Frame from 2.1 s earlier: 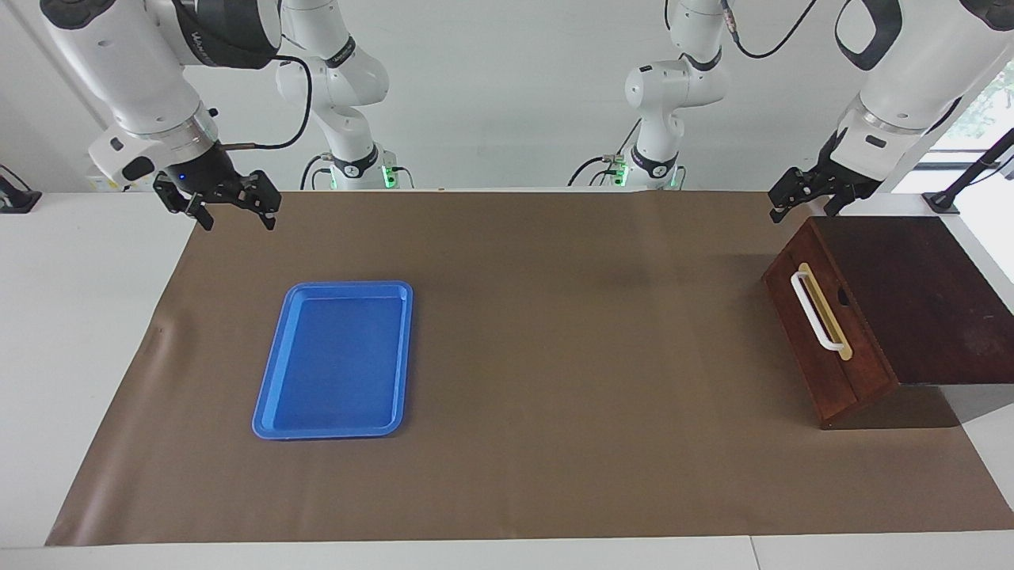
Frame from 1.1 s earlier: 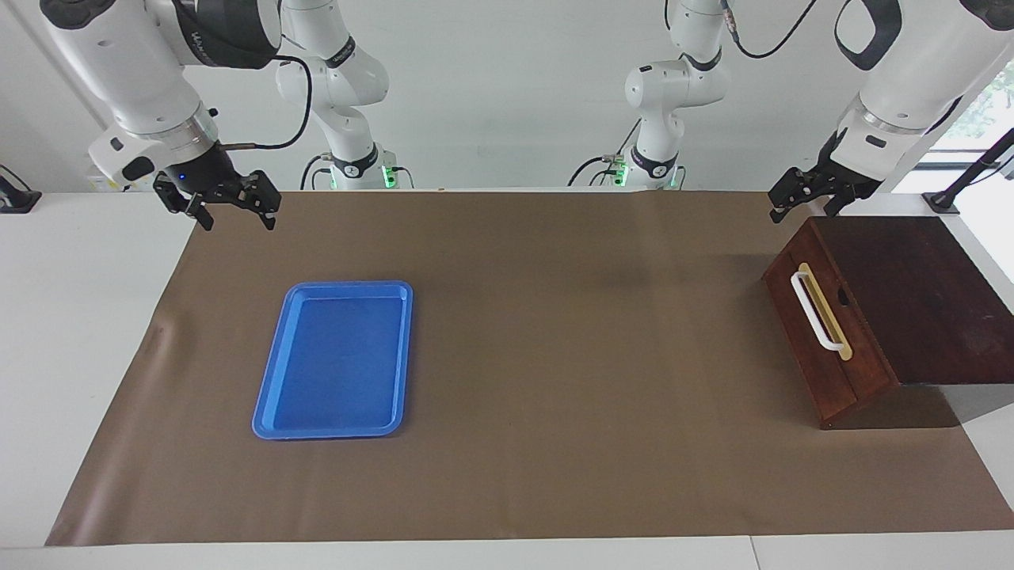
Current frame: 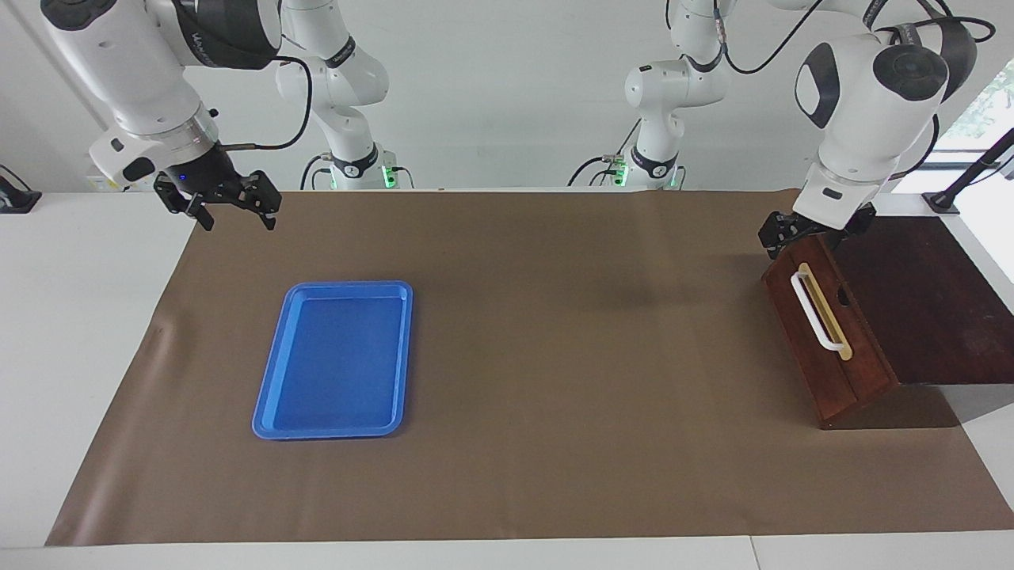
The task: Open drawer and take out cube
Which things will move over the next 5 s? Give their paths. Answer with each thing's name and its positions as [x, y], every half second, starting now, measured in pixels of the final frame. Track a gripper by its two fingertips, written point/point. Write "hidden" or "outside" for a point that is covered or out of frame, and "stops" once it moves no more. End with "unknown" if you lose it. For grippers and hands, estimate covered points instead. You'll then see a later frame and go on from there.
wooden drawer with white handle: [881, 315] [881, 315] [881, 315] [881, 315] [881, 315] [881, 315] [879, 315] [866, 317] [835, 318] [804, 320] [795, 322]
yellow cube: hidden hidden hidden hidden hidden hidden hidden hidden [825, 295] [796, 297] [784, 300]
robot's left gripper: [776, 255]/[830, 246] [761, 280]/[813, 270] [756, 296]/[808, 286] [763, 310]/[816, 301] [767, 315]/[819, 307] [764, 317]/[815, 310] [763, 321]/[814, 313] [750, 324]/[800, 315] [718, 326]/[767, 317] [677, 323]/[725, 316] [664, 321]/[712, 313]

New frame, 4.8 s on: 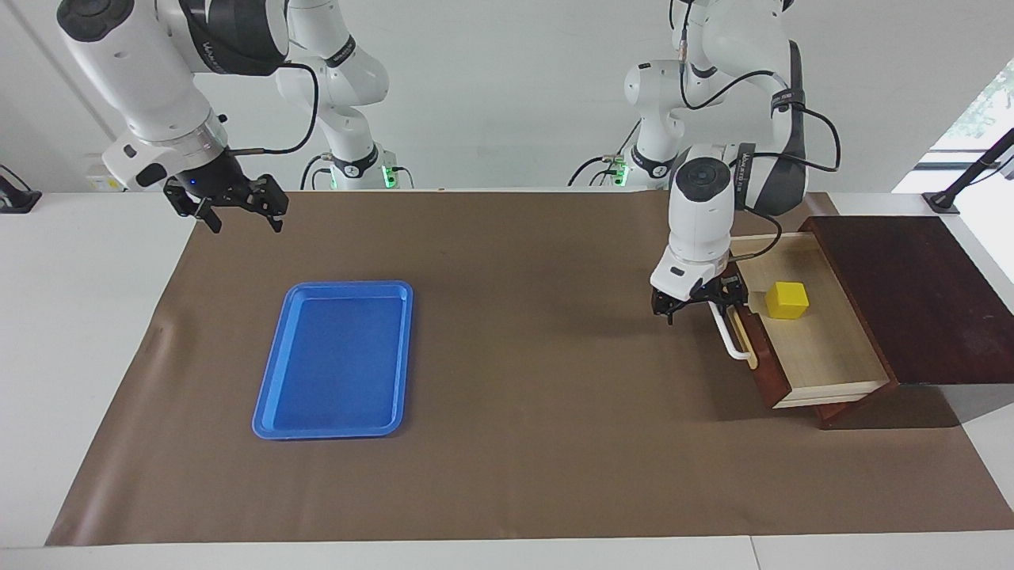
robot's left gripper: [670, 322]/[717, 315] [646, 317]/[693, 310] [642, 310]/[689, 301] [674, 299]/[724, 285] [775, 304]/[812, 280] [822, 312]/[829, 274] [810, 325]/[799, 283] [799, 320]/[787, 279] [794, 317]/[782, 276] [791, 313]/[779, 278] [788, 309]/[780, 286]
robot's right gripper: [220, 228]/[276, 227] [220, 228]/[276, 227] [220, 228]/[276, 227] [219, 228]/[275, 228] [210, 232]/[268, 230] [214, 234]/[263, 247] [231, 246]/[267, 270] [250, 252]/[265, 290] [279, 249]/[277, 293] [310, 261]/[306, 306] [358, 266]/[356, 311]

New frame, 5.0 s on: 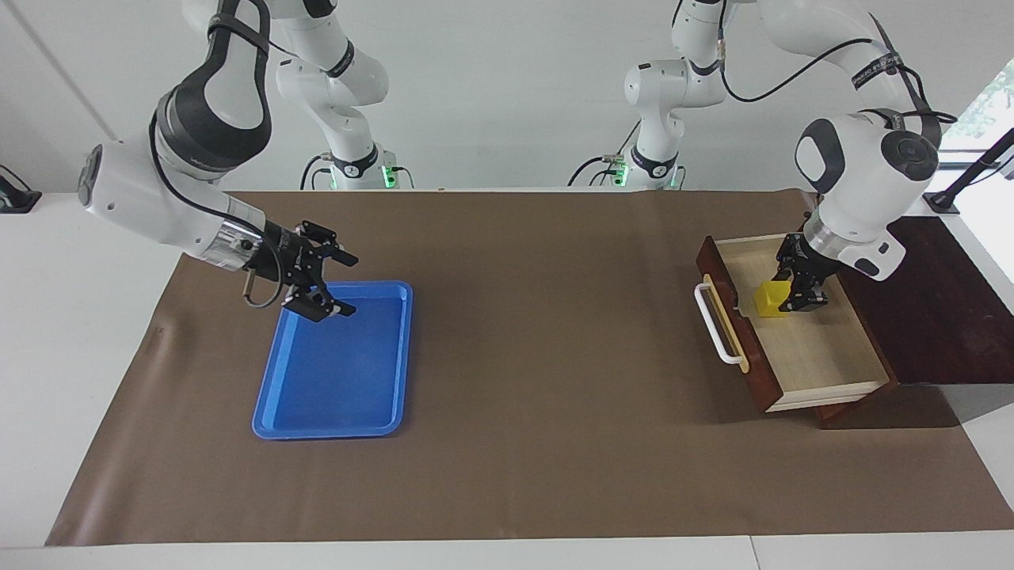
yellow cube: [775, 299] [783, 300] [773, 294] [713, 285] [645, 287] [601, 297] [581, 295] stops
robot's left gripper: [788, 309]/[780, 286] [807, 309]/[797, 285] [819, 291]/[805, 268] [721, 292]/[711, 267] [641, 302]/[633, 276] [615, 309]/[604, 283] [593, 305]/[582, 279] stops
robot's right gripper: [364, 267]/[362, 312] [417, 287]/[418, 332] [466, 279]/[468, 325] [456, 277]/[460, 321] [467, 267]/[477, 308] [464, 261]/[475, 301] [457, 260]/[468, 301] [457, 260]/[468, 301] [459, 263]/[476, 299] [468, 287]/[487, 324] [509, 272]/[530, 311]

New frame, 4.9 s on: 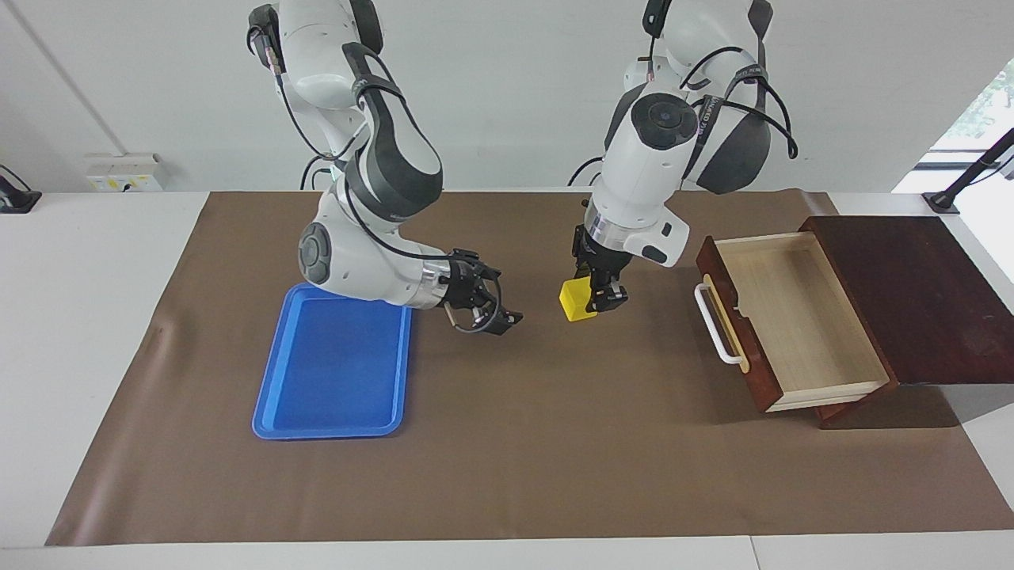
robot's right gripper: [497, 278]/[517, 318] [526, 263]/[548, 301] [530, 268]/[549, 308] [533, 269]/[550, 311] [538, 271]/[555, 312] [541, 280]/[558, 322] [545, 281]/[563, 323] [549, 278]/[567, 320] [556, 277]/[574, 318] stops

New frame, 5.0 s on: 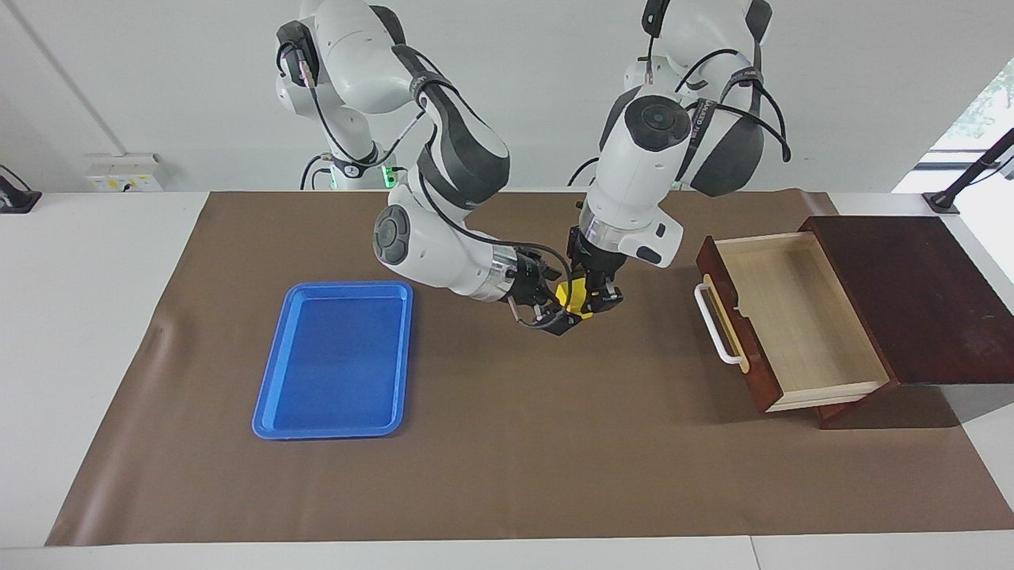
yellow cube: [575, 298] [574, 298] [574, 298] [574, 298] [574, 298] [574, 298] [573, 300] [560, 309] [508, 332] [421, 352] [349, 356]
robot's left gripper: [588, 310]/[576, 285] [588, 310]/[576, 285] [587, 310]/[576, 285] [586, 310]/[575, 284] [586, 310]/[575, 284] [593, 316]/[573, 272] [612, 320]/[592, 276] [670, 330]/[654, 283] [707, 327]/[694, 282] [729, 330]/[714, 286] [740, 333]/[725, 289]
robot's right gripper: [558, 280]/[576, 321] [557, 283]/[575, 324] [562, 290]/[575, 320] [564, 295]/[574, 319] [564, 295]/[574, 319] [565, 295]/[574, 319] [565, 295]/[574, 319] [553, 303]/[561, 329] [508, 326]/[513, 354] [415, 351]/[417, 378] [350, 350]/[348, 375]

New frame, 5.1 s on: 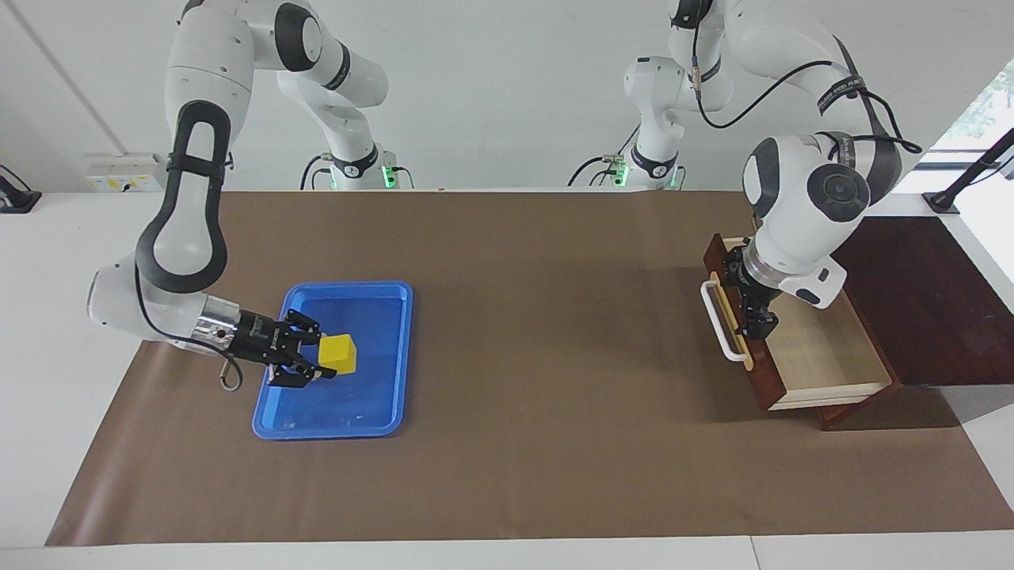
wooden drawer with white handle: [794, 321] [831, 319] [869, 317] [880, 315] stops
robot's left gripper: [744, 332]/[728, 288] [784, 329]/[768, 285] [834, 328]/[815, 285] [849, 328]/[828, 285] [851, 327]/[830, 285] [856, 313]/[836, 270] [837, 255]/[838, 217] [766, 236]/[802, 215] [750, 219]/[799, 216] stops
robot's right gripper: [339, 350]/[336, 374] [329, 355]/[323, 378] [342, 352]/[339, 374] [347, 351]/[344, 373] [345, 341]/[340, 378] [335, 309]/[333, 347] [315, 256]/[330, 286] [287, 215]/[325, 231] [251, 211]/[303, 215] [232, 217]/[287, 220] [227, 221]/[283, 223]

